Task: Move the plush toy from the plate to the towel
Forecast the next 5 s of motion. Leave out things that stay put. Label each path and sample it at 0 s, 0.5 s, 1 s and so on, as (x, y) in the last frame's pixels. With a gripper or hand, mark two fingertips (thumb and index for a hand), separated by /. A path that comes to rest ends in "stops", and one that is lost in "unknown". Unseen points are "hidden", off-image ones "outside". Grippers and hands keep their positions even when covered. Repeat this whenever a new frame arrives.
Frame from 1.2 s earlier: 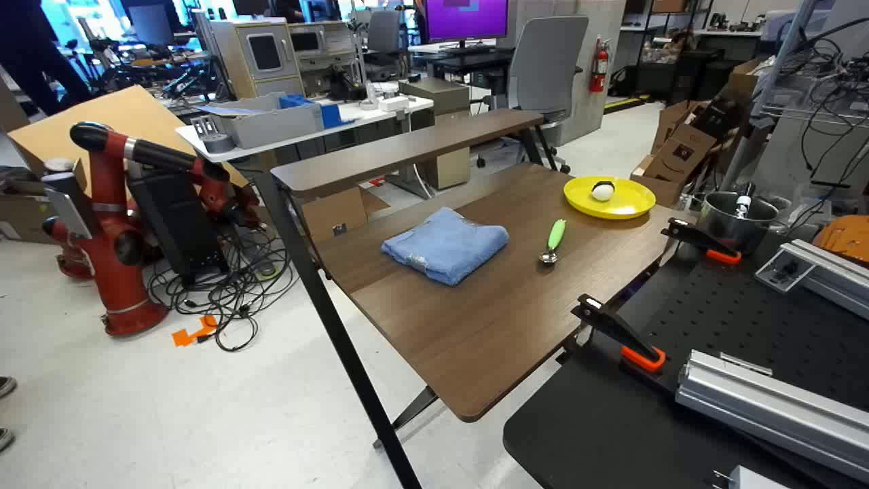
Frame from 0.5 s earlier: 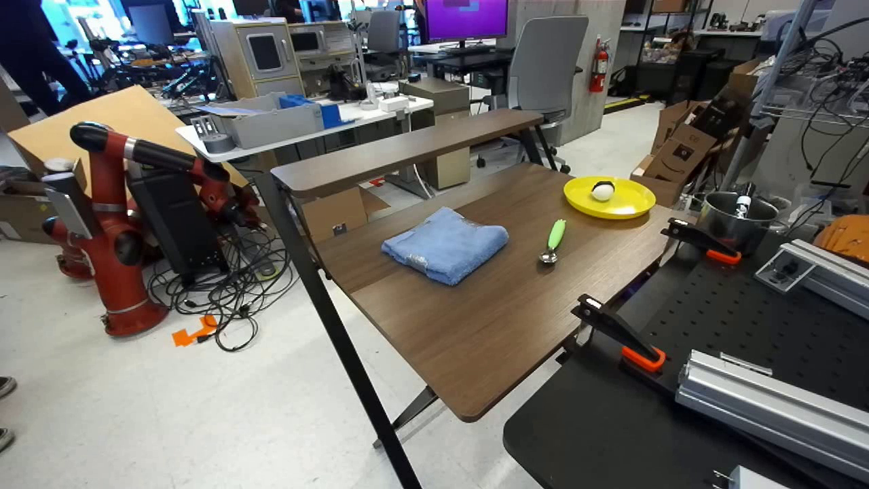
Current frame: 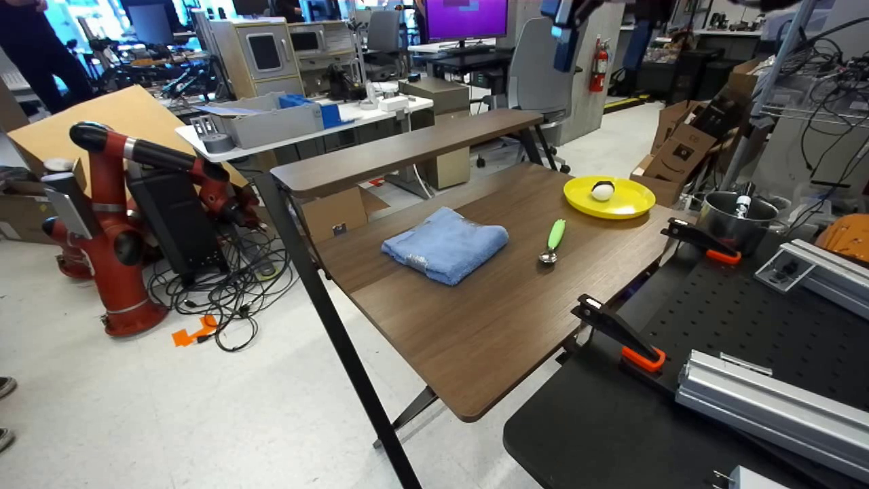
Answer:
small white and black plush toy: (603, 190) (603, 190) (603, 190) (603, 190) (603, 190) (603, 190) (603, 190) (603, 189) (597, 177) (584, 149) (542, 126)
gripper: (630, 68)/(567, 71) (650, 123)/(598, 128) (637, 153)/(590, 155) (628, 177)/(586, 177) (642, 193)/(601, 193) (634, 190)/(595, 189) (625, 191)/(592, 190) (610, 199)/(598, 198) (607, 194)/(599, 194) (602, 161)/(594, 161) (541, 136)/(531, 135)

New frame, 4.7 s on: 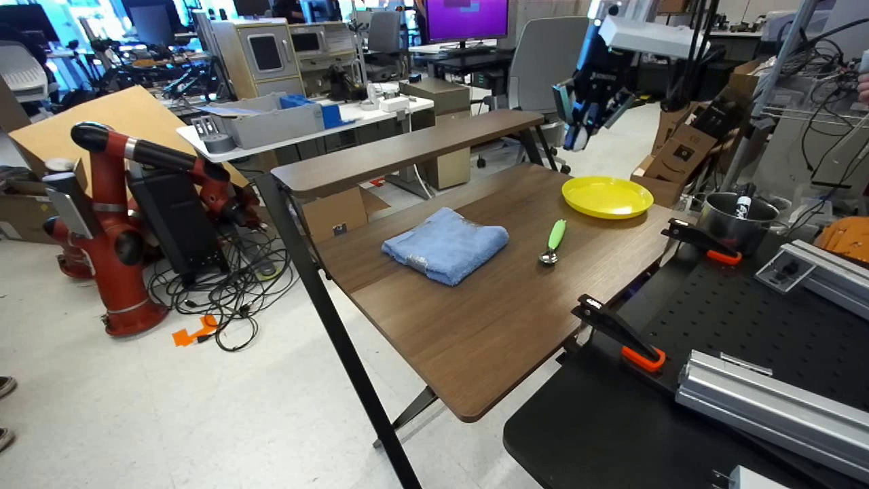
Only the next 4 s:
small white and black plush toy: (577, 136) (511, 117) (472, 137) (448, 179) (451, 221) stops
human hand: outside (836, 94)/(812, 113) (822, 131)/(799, 147) (831, 164)/(808, 180) (834, 181)/(813, 196) (834, 181)/(813, 196) (840, 174)/(819, 192) (862, 115)/(840, 132) outside
gripper: (580, 148)/(570, 147) (513, 127)/(502, 127) (476, 145)/(465, 146) (452, 188)/(442, 190) (456, 228)/(447, 230) (460, 226)/(440, 231) (471, 214)/(427, 226) (471, 205)/(425, 218) (483, 167)/(431, 179)

